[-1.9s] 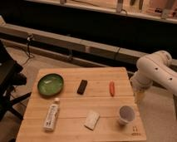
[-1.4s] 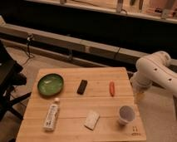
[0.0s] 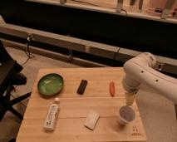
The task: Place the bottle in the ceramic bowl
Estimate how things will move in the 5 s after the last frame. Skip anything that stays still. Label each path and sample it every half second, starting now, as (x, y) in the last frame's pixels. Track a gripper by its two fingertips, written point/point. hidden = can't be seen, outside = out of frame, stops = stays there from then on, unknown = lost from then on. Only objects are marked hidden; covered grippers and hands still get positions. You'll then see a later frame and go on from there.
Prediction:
robot's right gripper: (128, 104)/(124, 85) (127, 105)/(121, 85) (122, 104)/(114, 85) (117, 103)/(105, 85) (110, 102)/(95, 88) (103, 102)/(85, 91) (98, 102)/(78, 94) (91, 102)/(70, 97) (84, 103)/(63, 100) (78, 105)/(56, 103) (74, 106)/(52, 106)

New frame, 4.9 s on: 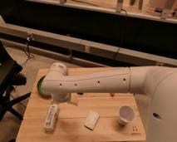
robot's right gripper: (76, 105)/(54, 105) (71, 106)/(49, 107) (67, 107)/(45, 109) (65, 109)/(43, 111) (63, 110)/(42, 113) (62, 111)/(41, 115) (62, 112)/(41, 116) (61, 112)/(41, 117) (61, 113)/(41, 117) stops

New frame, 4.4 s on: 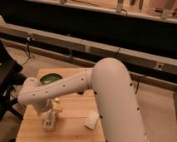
plastic bottle with white label: (52, 115) (52, 115) (52, 115) (52, 115) (52, 115) (52, 115) (52, 115) (52, 115) (53, 115) (55, 115) (58, 114)
robot's right gripper: (61, 113)/(41, 118) (61, 114)/(42, 118) (62, 114)/(42, 118) (63, 114)/(43, 119) (64, 115)/(44, 119) (65, 115)/(45, 119) (65, 115)/(46, 119) (66, 116)/(47, 120) (67, 116)/(48, 120) (68, 116)/(49, 120) (68, 117)/(51, 120)

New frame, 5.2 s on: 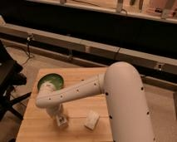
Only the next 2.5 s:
plastic bottle with white label: (59, 114) (59, 112) (60, 109) (61, 102) (65, 96) (65, 92)
robot's right gripper: (67, 118)/(54, 120) (62, 118)/(59, 118) (63, 114)/(61, 115) (64, 108)/(62, 108) (67, 103)/(65, 103) (67, 99)/(65, 99)

